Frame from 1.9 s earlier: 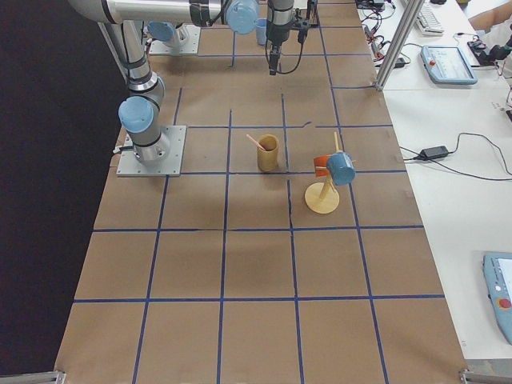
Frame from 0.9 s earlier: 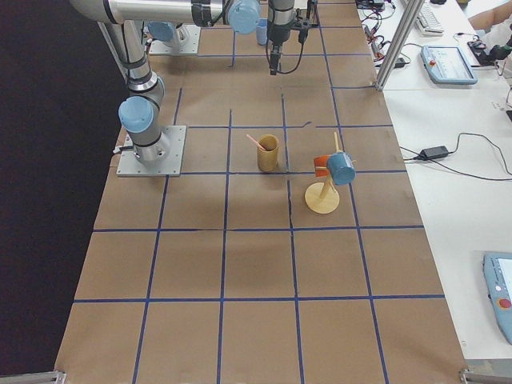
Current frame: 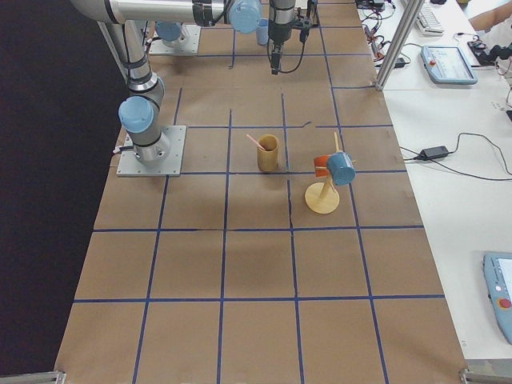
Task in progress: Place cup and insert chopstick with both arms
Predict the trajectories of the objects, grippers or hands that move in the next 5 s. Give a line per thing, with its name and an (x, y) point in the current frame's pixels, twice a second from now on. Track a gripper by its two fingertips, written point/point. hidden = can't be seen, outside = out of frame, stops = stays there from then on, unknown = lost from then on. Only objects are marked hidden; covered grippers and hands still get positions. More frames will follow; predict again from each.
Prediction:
light blue cup: (263, 32) (263, 32) (263, 32) (263, 32) (267, 37) (273, 43) (278, 50) hidden hidden hidden hidden
robot's left gripper: outside outside/(269, 1) (263, 10)/(263, 19) (262, 15)/(262, 23) (263, 21)/(263, 21) (269, 24)/(269, 25) (275, 38)/(275, 39) (279, 62)/(279, 62) (281, 65)/(282, 67) (279, 46)/(287, 56) (285, 13)/(290, 24)
robot's right gripper: (278, 57)/(274, 74) (278, 59)/(274, 75) (277, 59)/(274, 75) (276, 61)/(275, 77) (274, 79)/(277, 97) (262, 110)/(268, 129) (256, 131)/(262, 149) (253, 133)/(259, 151) (248, 136)/(252, 150) (247, 141)/(248, 145) (247, 139)/(247, 141)

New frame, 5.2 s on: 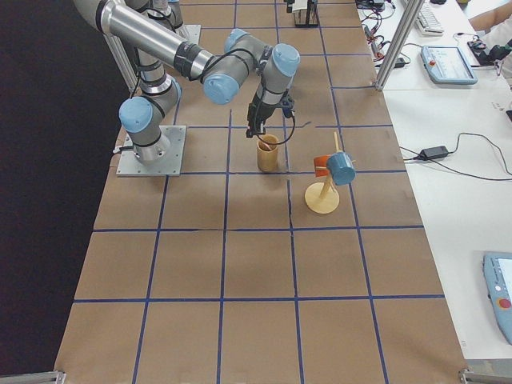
pink chopstick: (263, 142) (266, 132) (272, 105) (274, 79) (274, 55) (275, 44) (275, 43) (276, 50) (277, 57) (277, 61) (278, 64)
robot's left gripper: (286, 2)/(289, 12) outside outside outside outside stops
robot's right gripper: (248, 135)/(249, 137) (249, 123)/(250, 125) (252, 95)/(252, 97) (259, 59)/(259, 61) (258, 36)/(258, 37) (259, 25)/(258, 26) (263, 25)/(262, 27) (266, 34)/(265, 36) (267, 39)/(267, 41) (274, 41)/(272, 45) (283, 33)/(279, 48)

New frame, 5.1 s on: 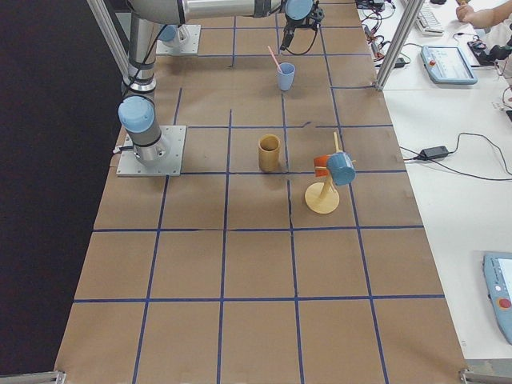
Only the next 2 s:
robot's right gripper: (285, 33)/(282, 49) (283, 44)/(281, 62) (276, 57)/(275, 73) (272, 55)/(271, 71) (270, 53)/(269, 69)

